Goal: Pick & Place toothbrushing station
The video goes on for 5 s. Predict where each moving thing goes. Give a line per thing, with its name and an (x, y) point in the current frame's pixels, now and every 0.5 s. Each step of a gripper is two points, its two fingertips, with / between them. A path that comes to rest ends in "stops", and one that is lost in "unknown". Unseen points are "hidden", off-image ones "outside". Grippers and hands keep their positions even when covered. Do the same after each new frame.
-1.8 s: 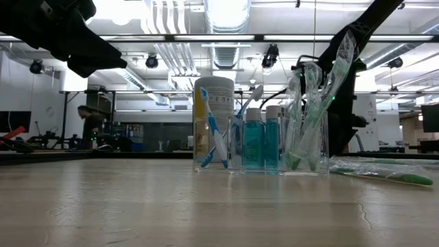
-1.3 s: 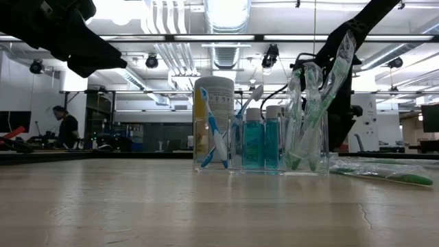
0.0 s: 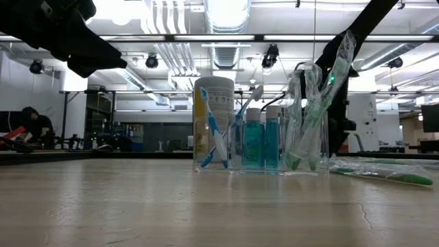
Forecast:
blue mouthwash bottle: hidden hidden hidden hidden (314, 91) (317, 67) (324, 37) (338, 17) (348, 15) (369, 67) (389, 117)
robot's right gripper: (326, 160)/(330, 160) (326, 161)/(330, 160) (328, 162)/(332, 162) (327, 153)/(330, 153) (327, 106)/(331, 108) (325, 53)/(328, 60) (336, 33)/(337, 43) (373, 0)/(368, 14) (374, 17)/(368, 29) (404, 69)/(394, 77) (430, 117)/(416, 122)

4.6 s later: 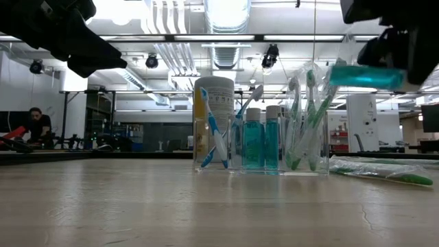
blue mouthwash bottle: (374, 78) (392, 127) (397, 151) (401, 170) (400, 170) (394, 169) stops
robot's right gripper: (411, 79)/(400, 87) outside/(424, 131) outside/(437, 159) outside outside/(420, 158) (428, 122)/(411, 127) outside/(428, 136) outside/(425, 137) outside/(423, 137) outside/(416, 146) outside/(412, 157)

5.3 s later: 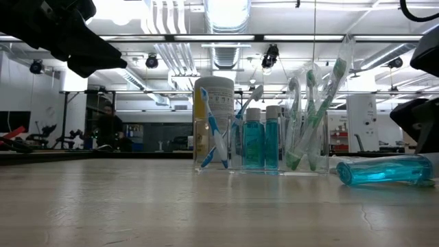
blue mouthwash bottle: (394, 169) (397, 158) (401, 146) (403, 99) (382, 38) (339, 43) (309, 63) (280, 84) (279, 109) (274, 121) (265, 138)
clear acrylic organizer: (261, 144) (261, 144) (261, 144) (261, 144) (261, 144) (261, 144) (261, 144) (261, 144) (266, 144) (271, 144) (271, 144)
robot's right gripper: outside/(416, 158) outside/(422, 159) outside/(424, 149) outside/(432, 89) outside/(394, 4) (343, 19)/(340, 27) (306, 34)/(304, 43) (292, 55)/(291, 62) (293, 84)/(291, 90) (291, 79)/(289, 87) (296, 74)/(293, 84)

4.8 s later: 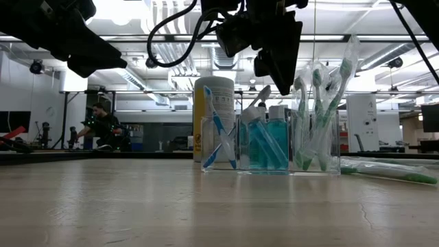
robot's right gripper: (292, 79)/(289, 89) (293, 33)/(290, 46) outside outside outside outside outside outside outside outside outside/(332, 5)

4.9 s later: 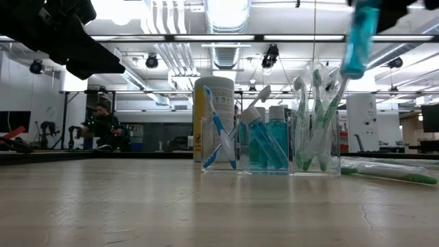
blue mouthwash bottle: (265, 138) (265, 138) (265, 138) (270, 137) (280, 136) (289, 136) stops
blue mouthwash bottle: (361, 33) (303, 61) (271, 79) (285, 102) (298, 120) (309, 136) stops
clear acrylic organizer: (271, 144) (271, 144) (271, 144) (280, 144) (291, 144) (303, 143) stops
wrapped green toothbrush: (385, 172) (385, 172) (385, 172) (388, 172) (393, 173) (398, 173) stops
robot's right gripper: outside (292, 21)/(287, 28) (263, 53)/(260, 57) (281, 71)/(278, 74) (287, 77)/(284, 81) (302, 89)/(296, 94) (287, 45)/(284, 52) (321, 42)/(320, 49) (345, 53)/(346, 58) (340, 78)/(347, 81) (327, 89)/(336, 94)

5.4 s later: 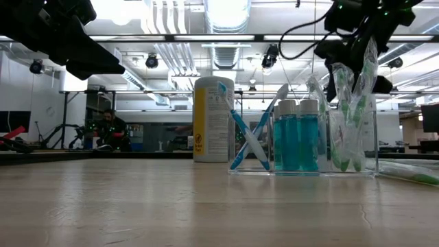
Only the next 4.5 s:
robot's right gripper: (328, 101)/(337, 107) (324, 114)/(334, 119) (318, 112)/(329, 117) (316, 110)/(326, 115) (316, 110)/(326, 116) (319, 112)/(328, 118) (320, 118)/(329, 124) (313, 135)/(323, 142) (312, 143)/(322, 149) (318, 153)/(329, 158)

